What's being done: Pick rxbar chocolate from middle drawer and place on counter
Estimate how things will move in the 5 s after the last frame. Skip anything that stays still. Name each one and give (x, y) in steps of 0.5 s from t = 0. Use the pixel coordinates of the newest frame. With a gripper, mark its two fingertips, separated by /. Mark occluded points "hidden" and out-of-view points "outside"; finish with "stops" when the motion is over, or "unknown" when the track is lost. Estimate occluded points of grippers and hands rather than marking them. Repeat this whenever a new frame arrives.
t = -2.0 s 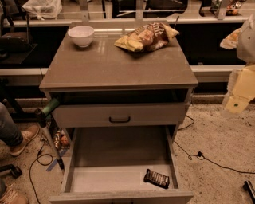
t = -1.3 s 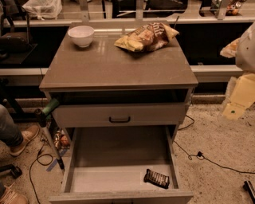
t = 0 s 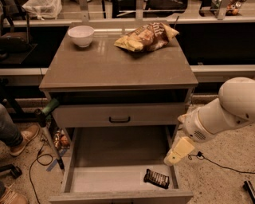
robot gripper with yellow fingers: (167, 163)/(178, 119) (164, 165)/(175, 123) (159, 171)/(168, 131) (155, 175)/(164, 138) (152, 180)/(160, 144) (149, 181)/(157, 145) (148, 181)/(153, 145) (149, 183)/(151, 146) (152, 185)/(152, 148) (155, 185)/(154, 151) (154, 180)/(153, 158)

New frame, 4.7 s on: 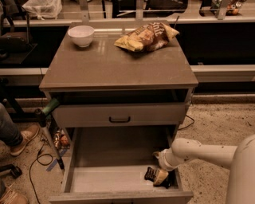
black rxbar chocolate bar: (157, 178) (158, 172) (159, 169) (161, 167) (167, 163) (172, 158) (173, 155) (188, 131) (201, 103) (206, 78) (194, 58)
robot gripper with yellow fingers: (155, 184)/(153, 154) (154, 178)/(153, 160) (155, 176)/(153, 161) (158, 175)/(154, 159) (163, 171)/(159, 155) (168, 167)/(164, 150) (168, 164)/(165, 147) (183, 140)/(179, 123) (197, 111)/(192, 94) (201, 86)/(196, 69) (190, 68)/(183, 50)

